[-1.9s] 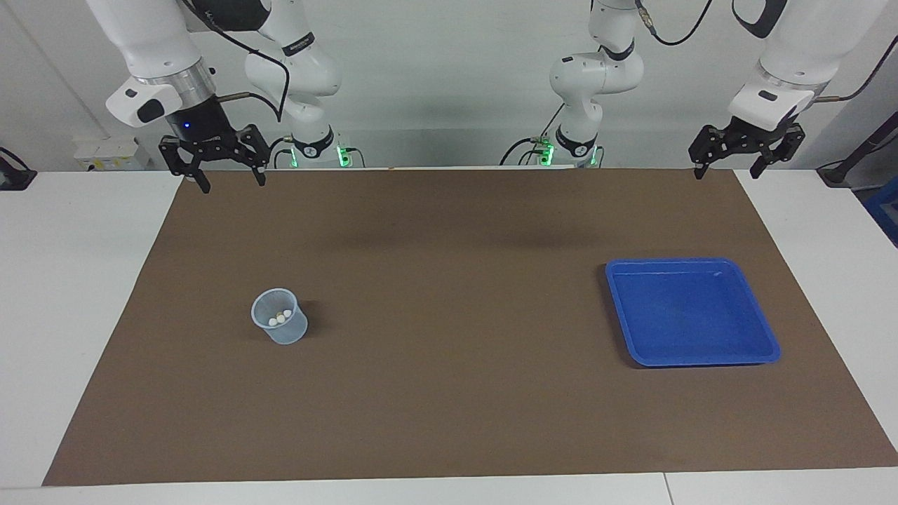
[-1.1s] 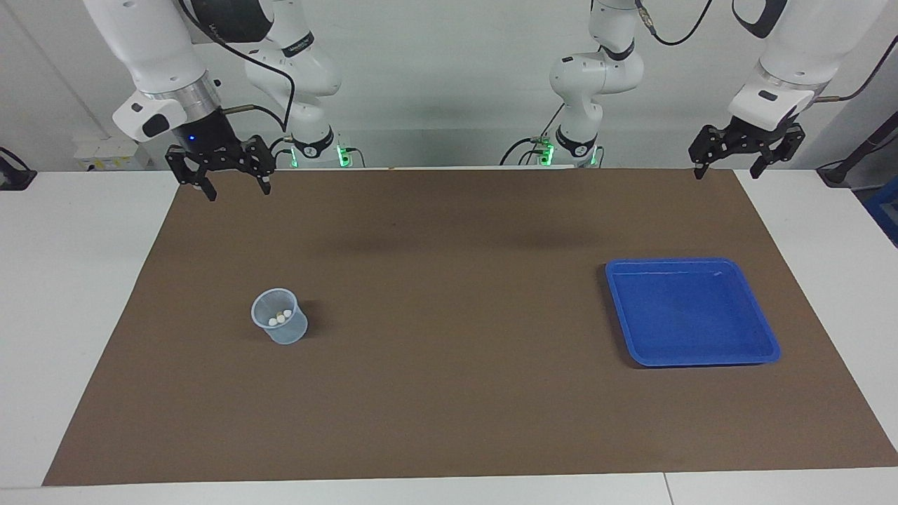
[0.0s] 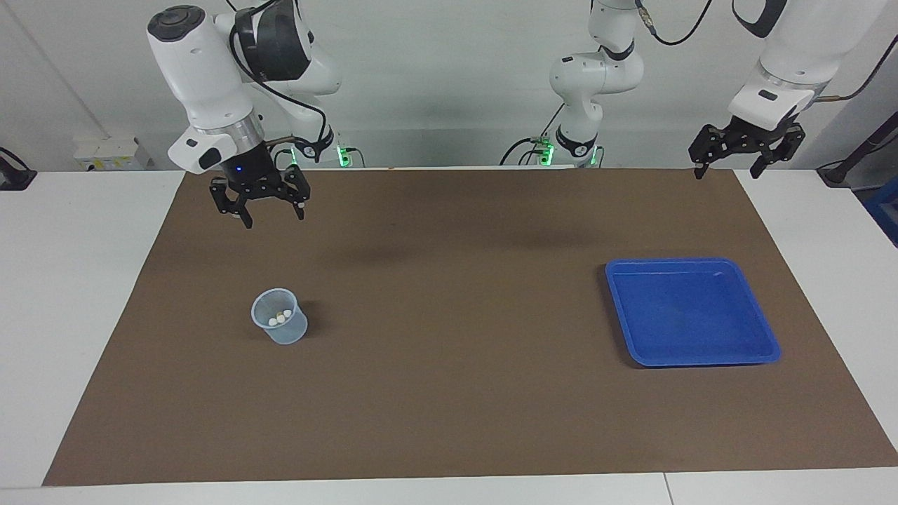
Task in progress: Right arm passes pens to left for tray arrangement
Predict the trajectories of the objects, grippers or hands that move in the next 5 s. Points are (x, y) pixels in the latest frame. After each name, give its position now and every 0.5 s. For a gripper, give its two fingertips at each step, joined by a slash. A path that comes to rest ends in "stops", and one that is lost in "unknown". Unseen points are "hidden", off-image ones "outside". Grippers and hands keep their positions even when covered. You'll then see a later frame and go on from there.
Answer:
robot's right gripper: (251, 225)/(299, 217) (258, 231)/(304, 222) (259, 251)/(300, 242) (242, 271)/(283, 265) (239, 284)/(282, 279) (239, 299)/(282, 294) (247, 309)/(288, 310) (257, 318)/(293, 324) (268, 319)/(299, 326) stops

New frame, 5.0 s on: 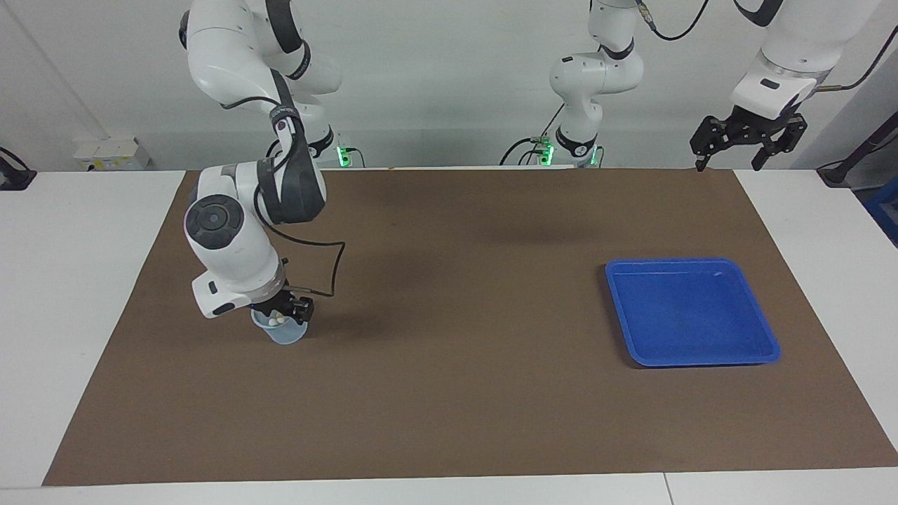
green pen: (278, 323) (278, 323) (278, 323) (278, 323) (278, 323) (278, 323) (278, 323) hidden hidden (268, 309) (291, 291)
purple pen: (282, 320) (282, 320) (282, 320) (282, 320) (282, 320) hidden hidden hidden hidden (286, 302) (281, 312)
robot's left gripper: (703, 167)/(755, 166) (704, 165)/(756, 163) (703, 163)/(755, 161) (706, 163)/(757, 161) (698, 164)/(746, 160) (694, 163)/(741, 158) (688, 163)/(733, 159) (684, 164)/(729, 159) (683, 163)/(727, 158) (681, 165)/(724, 160) (659, 173)/(697, 163)
robot's right gripper: (270, 313)/(300, 321) (269, 312)/(296, 320) (269, 312)/(294, 320) (271, 312)/(294, 320) (271, 315)/(292, 322) (275, 316)/(289, 321) (273, 316)/(283, 320) (273, 316)/(282, 319) (269, 309)/(278, 311) (256, 300)/(266, 301) (278, 273)/(289, 274)

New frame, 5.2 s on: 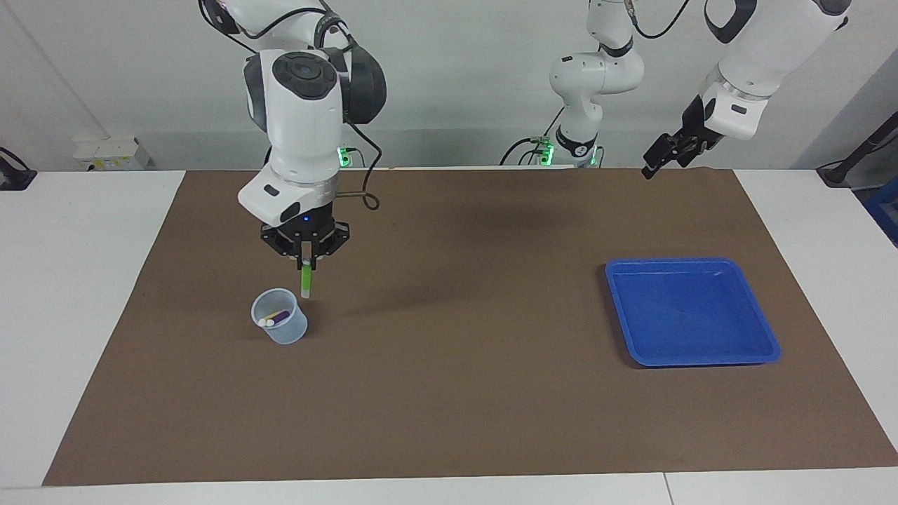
green pen: (306, 279) (346, 282) (421, 283) (475, 267) (514, 262) (528, 262) (537, 259) (549, 251) stops
robot's left gripper: (648, 175)/(680, 164) (634, 180)/(652, 165) (617, 186)/(624, 165) (612, 202)/(605, 177) (612, 218)/(596, 195) (601, 236)/(580, 214) (582, 261)/(559, 239) (571, 264)/(550, 241) (557, 260)/(551, 253) stops
robot's right gripper: (301, 266)/(311, 266) (357, 271)/(368, 270) (403, 268)/(412, 268) (452, 250)/(459, 252) (494, 246)/(499, 249) (498, 250)/(503, 254) (520, 243)/(525, 247) (530, 235)/(535, 239) (531, 234)/(536, 239) (532, 235)/(537, 240) (517, 228)/(534, 244)

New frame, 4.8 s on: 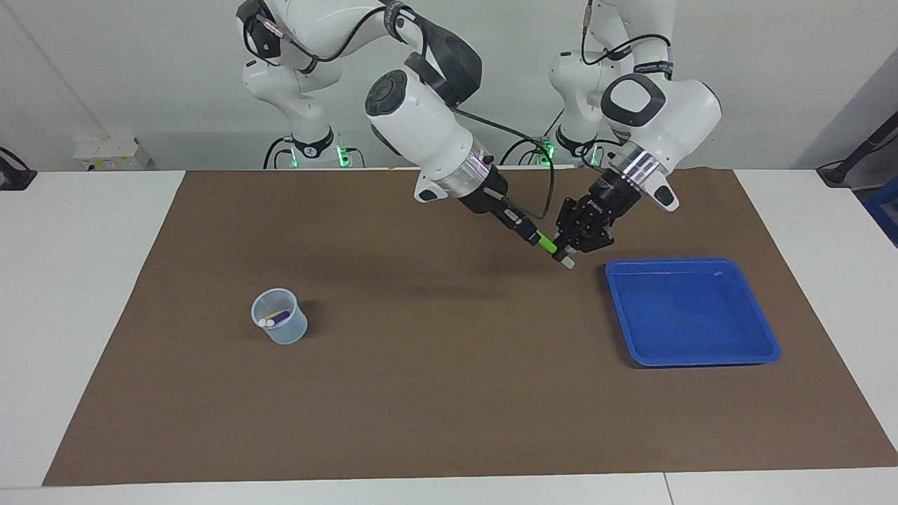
green pen: (553, 248) (550, 242) (543, 234) (566, 233) (636, 254) (664, 272) (699, 289) (714, 297) stops
robot's left gripper: (557, 260)/(553, 255) (554, 254)/(551, 250) (544, 245)/(544, 242) (565, 243)/(570, 242) (629, 255)/(636, 256) (668, 277)/(675, 278) (697, 296)/(704, 297) (712, 304)/(719, 304) stops
robot's right gripper: (525, 232)/(535, 241) (502, 224)/(530, 245) (450, 235)/(490, 241) (378, 257)/(424, 253) (306, 275)/(354, 267) (250, 307)/(292, 284) (243, 324)/(272, 293) (253, 326)/(274, 294) (258, 327)/(275, 303) (248, 320)/(275, 302) (245, 313)/(269, 310)

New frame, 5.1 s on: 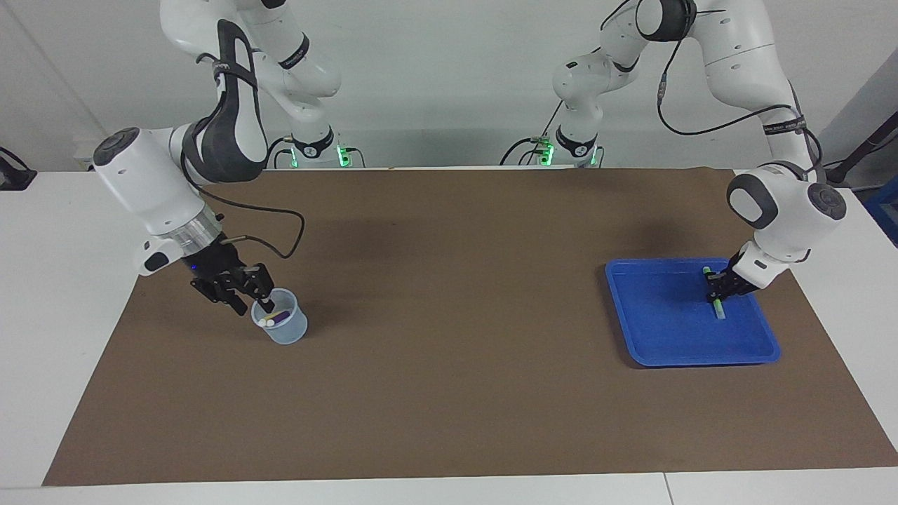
robot's left gripper: (713, 301)/(719, 301) (709, 301)/(716, 301) (700, 301)/(717, 301) (695, 300)/(730, 299) (700, 295)/(738, 295) (708, 288)/(748, 289) (707, 283)/(748, 283) (704, 278)/(746, 279) (696, 272)/(737, 272) (673, 254)/(705, 247) (653, 244)/(678, 231)
robot's right gripper: (245, 312)/(270, 310) (247, 311)/(280, 309) (245, 317)/(278, 315) (247, 324)/(280, 321) (250, 327)/(280, 324) (253, 328)/(280, 325) (257, 328)/(275, 327) (261, 329)/(270, 328) (261, 329)/(270, 328) (258, 329)/(267, 328) (252, 322)/(261, 321)

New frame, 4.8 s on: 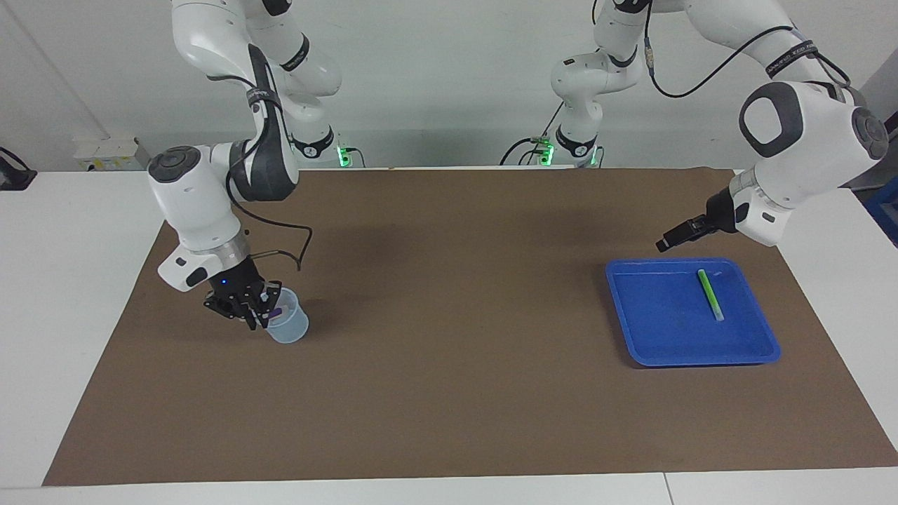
purple pen: (269, 316) (256, 301) (266, 288) (300, 274) (404, 262) (461, 258) (498, 258) (520, 256) (538, 248) stops
robot's left gripper: (659, 247)/(686, 235) (638, 237)/(654, 217) (626, 234)/(630, 203) (618, 236)/(617, 204) (595, 249)/(590, 215) (575, 272)/(563, 237) (559, 275)/(544, 239) (547, 274)/(531, 238) (546, 274)/(530, 241) (543, 270)/(531, 245) (546, 262)/(538, 244)
robot's right gripper: (254, 325)/(263, 324) (244, 312)/(254, 310) (262, 293)/(273, 290) (325, 277)/(335, 276) (392, 272)/(402, 271) (461, 263)/(471, 259) (488, 262)/(497, 257) (511, 259)/(520, 253) (528, 247)/(537, 241) stops

